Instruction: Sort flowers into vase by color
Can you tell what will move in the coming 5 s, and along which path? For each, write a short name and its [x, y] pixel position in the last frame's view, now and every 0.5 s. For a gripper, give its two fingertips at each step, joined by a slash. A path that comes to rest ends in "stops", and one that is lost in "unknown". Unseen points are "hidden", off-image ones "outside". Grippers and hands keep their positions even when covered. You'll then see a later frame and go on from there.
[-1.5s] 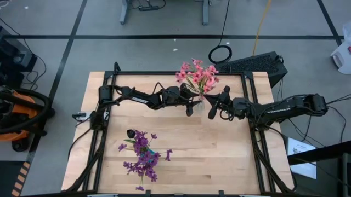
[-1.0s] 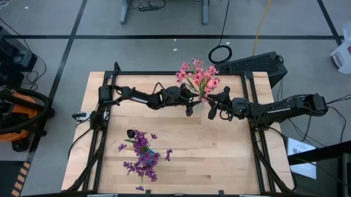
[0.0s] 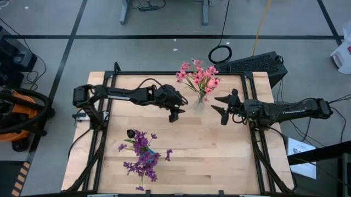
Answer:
robot's left gripper: [185, 105]/[185, 111] [173, 112]/[173, 118] [154, 110]/[154, 110] [147, 112]/[147, 112] [144, 114]/[144, 115] [140, 116]/[140, 116] [137, 115]/[137, 115] [137, 114]/[137, 114] stops
robot's right gripper: [211, 105]/[214, 98] [214, 123]/[213, 116] [215, 122]/[215, 121] [216, 129]/[216, 129] [216, 130]/[216, 130] [217, 129]/[217, 129] [218, 127]/[218, 127] [220, 126]/[220, 126] [222, 123]/[222, 123] [221, 119]/[221, 119] [221, 119]/[221, 119]

